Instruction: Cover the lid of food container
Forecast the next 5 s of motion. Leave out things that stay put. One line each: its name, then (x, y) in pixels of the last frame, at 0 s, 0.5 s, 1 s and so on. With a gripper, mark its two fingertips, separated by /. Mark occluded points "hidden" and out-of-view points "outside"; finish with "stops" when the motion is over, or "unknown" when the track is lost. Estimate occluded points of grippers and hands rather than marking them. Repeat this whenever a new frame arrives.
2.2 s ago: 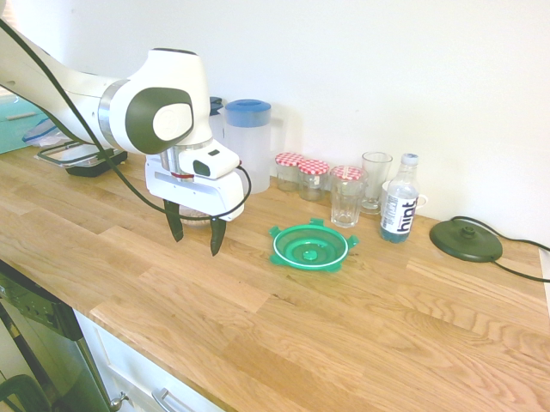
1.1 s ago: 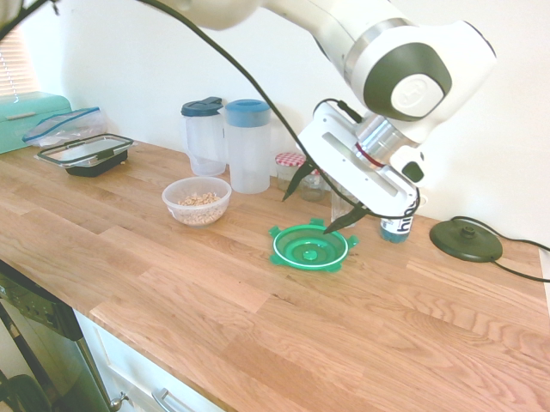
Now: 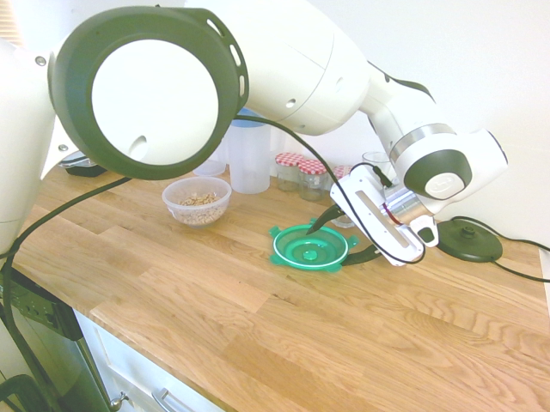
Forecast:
green plastic lid: (311, 247) (310, 247) (308, 247) (300, 247) (295, 241) (303, 225) (314, 193) (305, 152) (267, 135) (221, 125) (195, 127)
gripper: (339, 264)/(313, 236) (333, 264)/(309, 235) (326, 267)/(310, 249) (319, 270)/(311, 260) (309, 265)/(309, 265) (324, 236)/(324, 236) (354, 195)/(354, 195) (323, 129)/(323, 129) (275, 95)/(275, 95) (212, 86)/(212, 86) (185, 95)/(185, 95)

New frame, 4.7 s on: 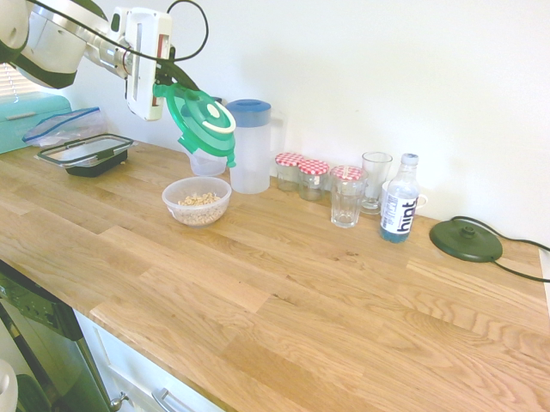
green plastic lid: (200, 124) (191, 131) (175, 147) (177, 159) (179, 166) (182, 171) (188, 171) (193, 172) (189, 174) (187, 177) (185, 180)
gripper: (195, 89)/(195, 89) (186, 99)/(186, 99) (166, 120)/(166, 120) (168, 135)/(168, 135) (170, 138)/(170, 138) (170, 146)/(170, 146) (177, 146)/(177, 146) (183, 146)/(183, 146) (178, 150)/(178, 150) (178, 152)/(178, 152) (173, 147)/(175, 159)

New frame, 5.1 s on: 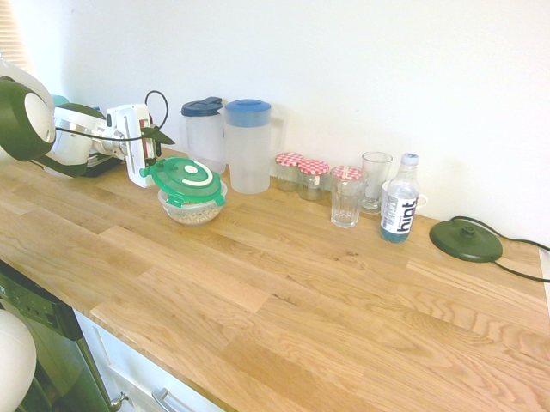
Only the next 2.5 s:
gripper: (172, 145)/(174, 161) (161, 137)/(161, 163) (142, 125)/(138, 157) (147, 102)/(131, 128) (158, 86)/(129, 99) (184, 110)/(150, 110)

